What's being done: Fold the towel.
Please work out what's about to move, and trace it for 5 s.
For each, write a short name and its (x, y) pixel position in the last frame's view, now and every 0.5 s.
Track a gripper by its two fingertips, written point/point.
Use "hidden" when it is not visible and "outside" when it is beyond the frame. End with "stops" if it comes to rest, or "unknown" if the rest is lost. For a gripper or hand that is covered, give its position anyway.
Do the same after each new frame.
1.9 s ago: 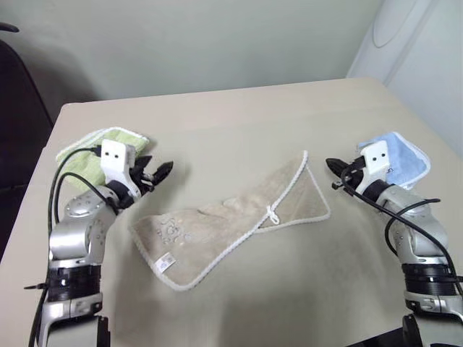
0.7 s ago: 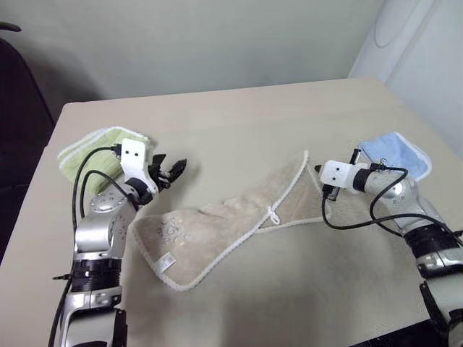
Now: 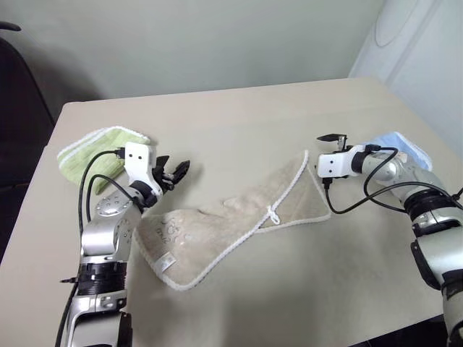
beige towel with white trim: (229, 221) (229, 221) (228, 221) (227, 222) (225, 224) (225, 224) (226, 223) (235, 193) (262, 100) (256, 124) (249, 148)
left gripper: (170, 156)/(190, 160) (174, 156)/(195, 161) (164, 153)/(184, 164) (187, 201)/(188, 236) (192, 246)/(178, 288) (189, 267)/(178, 291) (186, 274)/(184, 278) (192, 135)/(196, 139) (160, 48)/(164, 50) (159, 86)/(163, 87) (159, 123)/(163, 125)
right gripper: (315, 167)/(316, 138) (300, 168)/(297, 139) (299, 162)/(297, 154) (298, 163)/(297, 160) (297, 175)/(295, 171) (297, 178)/(296, 174) (296, 176)/(294, 172) (331, 147)/(331, 143) (383, 87)/(385, 84) (368, 108)/(369, 105) (352, 129)/(353, 126)

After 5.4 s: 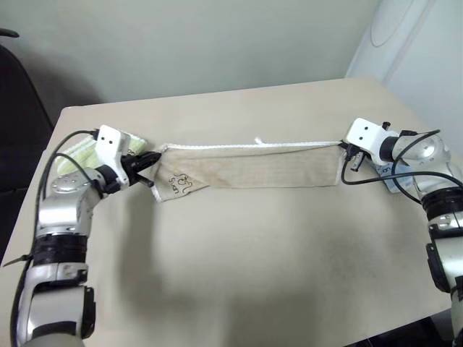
beige towel with white trim: (245, 168) (245, 156) (248, 170) (239, 181) (250, 175) (253, 172) (254, 171) (255, 170) (257, 171) stops
left gripper: (158, 153)/(162, 155) (156, 146)/(159, 148) (149, 184)/(153, 187) (145, 177)/(148, 179) (140, 175)/(152, 180) (147, 160)/(162, 166) (157, 161)/(173, 171) (167, 180)/(185, 194) (175, 192)/(189, 202) (179, 197)/(186, 202) (177, 200)/(181, 203)
right gripper: (339, 145)/(341, 142) (351, 153)/(353, 149) (363, 187)/(365, 183) (338, 153)/(341, 150) (345, 158)/(347, 145) (343, 160)/(349, 140) (335, 160)/(345, 134) (330, 158)/(343, 130) (341, 168)/(359, 149) (340, 175)/(355, 169) (332, 176)/(339, 176)

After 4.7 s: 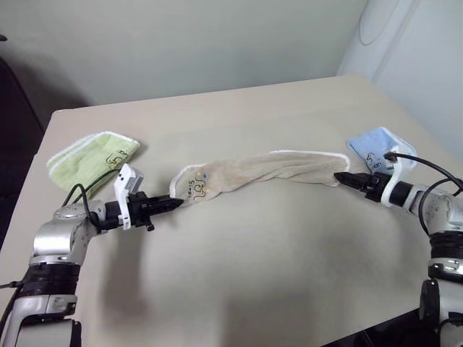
beige towel with white trim: (258, 173) (258, 173) (256, 173) (257, 173) (259, 174) (255, 179) (251, 187) (246, 194) (244, 194) (242, 195) (237, 197)
left gripper: (180, 198)/(184, 201) (174, 202)/(178, 205) (161, 213)/(164, 216) (167, 201)/(172, 207) (171, 193)/(181, 205) (173, 204)/(179, 209) (172, 219)/(177, 222) (163, 231)/(171, 239) (150, 210)/(163, 224) (164, 186)/(177, 205) (191, 202)/(198, 226)
right gripper: (333, 174)/(345, 174) (331, 178)/(334, 176) (345, 170)/(349, 169) (343, 172)/(347, 171) (339, 174)/(343, 174) (343, 172)/(347, 171) (344, 170)/(347, 168) (344, 174)/(351, 173) (343, 179)/(346, 173) (332, 180)/(323, 164) (325, 175)/(319, 158)

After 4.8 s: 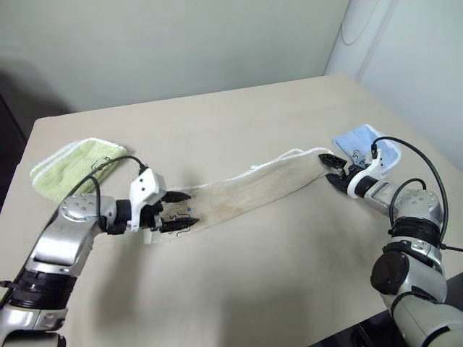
beige towel with white trim: (237, 196) (237, 198) (240, 196) (235, 195) (222, 200) (221, 200) (221, 200) (221, 201) (220, 202) (222, 204) (227, 203)
left gripper: (192, 197)/(200, 220) (190, 211)/(197, 235) (186, 209)/(194, 231) (178, 187)/(191, 203) (173, 179)/(188, 191) (170, 184)/(186, 194) (167, 189)/(183, 196) (158, 200)/(174, 203) (143, 225)/(163, 226) (139, 241)/(159, 239) (168, 238)/(174, 236)
right gripper: (325, 176)/(318, 155) (324, 173)/(320, 161) (326, 164)/(323, 158) (303, 160)/(302, 155) (249, 188)/(250, 184) (253, 184)/(255, 180) (257, 179)/(260, 176) (257, 181)/(261, 178) (253, 184)/(257, 182) (250, 186)/(254, 184) (249, 188)/(253, 186)

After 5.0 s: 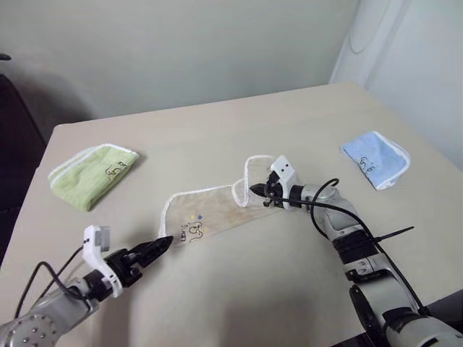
beige towel with white trim: (227, 203) (236, 202) (239, 200) (242, 197) (254, 186) (261, 182) (262, 185) stops
left gripper: (168, 238)/(174, 236) (185, 231)/(190, 231) (190, 226)/(194, 226) (195, 222)/(199, 222) (240, 184)/(244, 186) (279, 169)/(284, 171) (286, 175)/(290, 178) (253, 170)/(257, 173) (244, 181)/(248, 183) (219, 182)/(223, 183) (208, 182)/(212, 183)
right gripper: (249, 188)/(253, 186) (246, 189)/(250, 187) (247, 188)/(251, 185) (248, 186)/(252, 184) (272, 167)/(277, 165) (294, 155)/(298, 153) (300, 157)/(304, 156) (281, 164)/(285, 162) (268, 185)/(273, 183) (273, 179)/(286, 173) (273, 177)/(290, 170)

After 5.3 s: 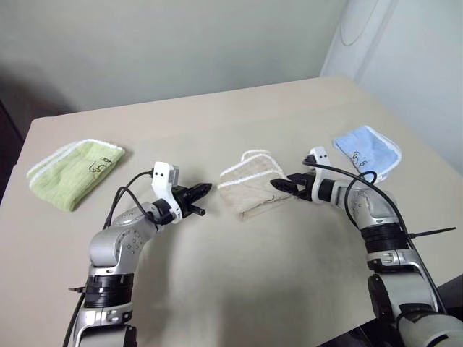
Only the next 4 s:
beige towel with white trim: (258, 185) (255, 186) (302, 153) (360, 138) (402, 159) (403, 156) (402, 160) stops
left gripper: (209, 184)/(213, 184) (211, 184)/(214, 185) (214, 186)/(217, 187) (217, 186)/(221, 187) (222, 185)/(226, 185) (219, 185)/(223, 186) (212, 181)/(216, 181) (204, 180)/(208, 181) (195, 181)/(198, 182)
right gripper: (270, 181)/(287, 176) (264, 189)/(276, 188) (314, 156)/(319, 157) (366, 144)/(370, 144) (398, 170)/(402, 168) (404, 160)/(414, 163) (424, 172)/(441, 177) (344, 163)/(365, 157) (281, 158)/(303, 146)

